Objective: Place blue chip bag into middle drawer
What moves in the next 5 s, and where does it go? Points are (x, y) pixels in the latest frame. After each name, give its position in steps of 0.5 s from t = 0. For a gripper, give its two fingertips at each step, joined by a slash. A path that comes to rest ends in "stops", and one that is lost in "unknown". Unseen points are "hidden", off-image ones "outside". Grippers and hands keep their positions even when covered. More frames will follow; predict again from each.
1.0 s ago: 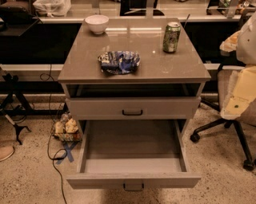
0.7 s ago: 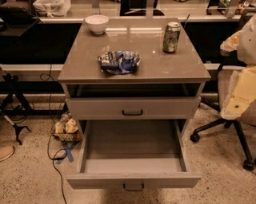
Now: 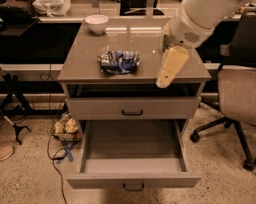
blue chip bag: (119, 63) (119, 63) (119, 63) (119, 63) (119, 63) (119, 63) (119, 63) (117, 60) (121, 55) (136, 58) (151, 62)
robot gripper with yellow fingers: (162, 85)/(164, 31) (149, 82)/(152, 35) (137, 78)/(140, 39) (128, 76)/(131, 42) (125, 76)/(128, 47) (122, 76)/(125, 49) (120, 75)/(123, 51) (120, 70)/(122, 57) (124, 61)/(125, 55) (139, 65)/(139, 58) (154, 69)/(154, 62)

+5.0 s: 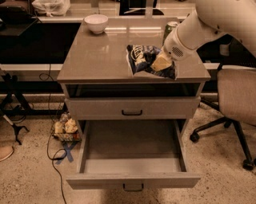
blue chip bag: (151, 62) (155, 66) (167, 91) (173, 112) (173, 116) (173, 125) (163, 135) (151, 141) (141, 143) (134, 145) (131, 145)
robot gripper with yellow fingers: (154, 69)/(154, 62) (157, 73)/(157, 66) (169, 97)/(168, 90) (174, 119)/(173, 112) (174, 122)/(173, 115) (173, 130)/(172, 123) (164, 140)/(163, 134) (152, 146)/(151, 141) (143, 149)/(142, 144) (136, 150)/(136, 145) (132, 152)/(133, 143)

